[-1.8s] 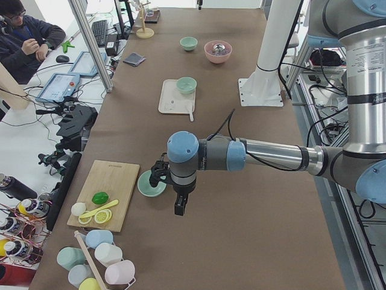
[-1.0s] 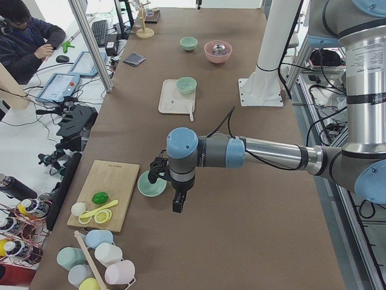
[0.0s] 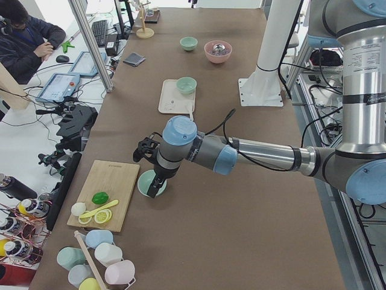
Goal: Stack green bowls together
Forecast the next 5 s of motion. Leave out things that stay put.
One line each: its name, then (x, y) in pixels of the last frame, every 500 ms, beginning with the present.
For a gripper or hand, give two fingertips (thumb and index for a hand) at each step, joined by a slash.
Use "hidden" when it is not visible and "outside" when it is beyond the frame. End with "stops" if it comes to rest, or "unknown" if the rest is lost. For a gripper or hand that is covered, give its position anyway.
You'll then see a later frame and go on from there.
green bowl: (151, 184) (151, 184) (151, 184) (151, 184) (151, 184) (151, 184) (151, 184) (151, 184) (151, 183) (150, 177) (145, 150)
robot's left gripper: (153, 195)/(165, 176) (149, 192)/(161, 173) (137, 189)/(149, 171) (139, 194)/(148, 176) (145, 198)/(151, 181) (147, 202)/(153, 187) (149, 200)/(152, 192) (149, 198)/(152, 192) (150, 198)/(152, 194) (148, 190)/(148, 189) (141, 163)/(141, 162)
robot's right gripper: (193, 10)/(190, 4) (191, 9)/(188, 4) (184, 14)/(181, 10) (181, 25)/(179, 20) stops

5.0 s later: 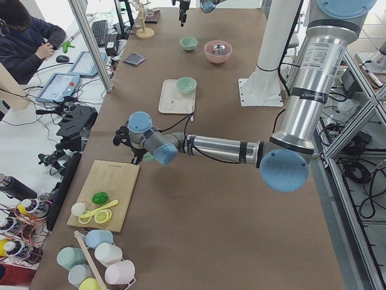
green bowl: (145, 150) (156, 125) (167, 101) (177, 81) (182, 80) (184, 80) (185, 81) (185, 82) stops
robot's left gripper: (141, 162)/(141, 161) (150, 128)/(151, 127) (164, 101)/(164, 100) (181, 88)/(180, 88) (186, 85)/(185, 85) (189, 87)/(188, 87) (189, 87)/(189, 86) (189, 88)/(189, 87) (189, 89)/(189, 88) stops

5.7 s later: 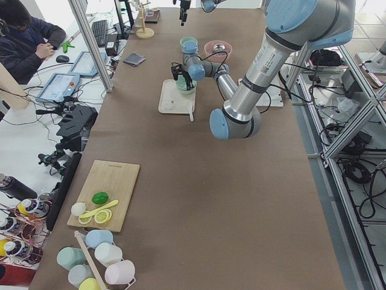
robot's left gripper: (189, 91)/(188, 90) (189, 93)/(188, 87) (189, 88)/(186, 77) (181, 95)/(180, 83) (155, 131)/(161, 119) (141, 205)/(153, 185) (154, 230)/(165, 208) (162, 229)/(171, 207) stops
robot's right gripper: (183, 27)/(181, 21) (183, 27)/(181, 21) (183, 27)/(181, 21) (183, 27)/(182, 21) (183, 27)/(182, 22) (184, 31)/(183, 25) (184, 38)/(184, 32) (187, 40)/(187, 35) (189, 41)/(189, 37) stops

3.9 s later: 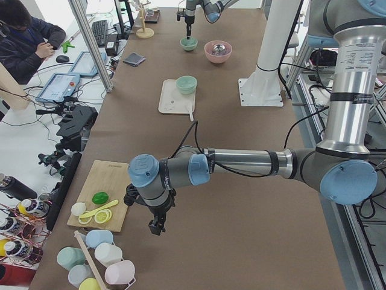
green bowl: (189, 43) (189, 44) (189, 44) (187, 47) (183, 54) (179, 60) (182, 68) (186, 77) (187, 79) stops
robot's left gripper: (163, 230)/(172, 207) (163, 230)/(173, 207) (163, 230)/(173, 208) (164, 231)/(173, 208) (164, 231)/(174, 209) (165, 233)/(174, 210) (170, 235)/(178, 212) stops
robot's right gripper: (189, 41)/(188, 37) (189, 41)/(189, 39) (189, 41)/(189, 40) (187, 38)/(187, 38) (176, 39)/(176, 39) (179, 54)/(179, 54) (183, 67)/(184, 67) (186, 72)/(186, 71) stops

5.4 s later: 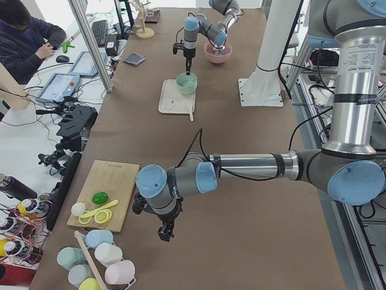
hand on the right: (42, 56)/(43, 60) (42, 56)/(43, 60) (42, 56)/(43, 60) (41, 37)/(40, 39) (39, 16)/(36, 13) outside outside outside outside outside outside
robot's left gripper: (172, 235)/(180, 212) (172, 235)/(180, 212) (171, 233)/(179, 210) (178, 224)/(177, 201) (183, 227)/(181, 204) (183, 227)/(181, 204) (184, 227)/(181, 204) (183, 226)/(181, 203) (183, 229)/(185, 205) (182, 229)/(185, 206) (175, 226)/(179, 203)
robot's right gripper: (187, 75)/(187, 73) (186, 76)/(187, 69) (180, 67)/(180, 60) (177, 48)/(177, 41) (180, 27)/(178, 20) (192, 11)/(190, 4) (204, 7)/(202, 1) stops

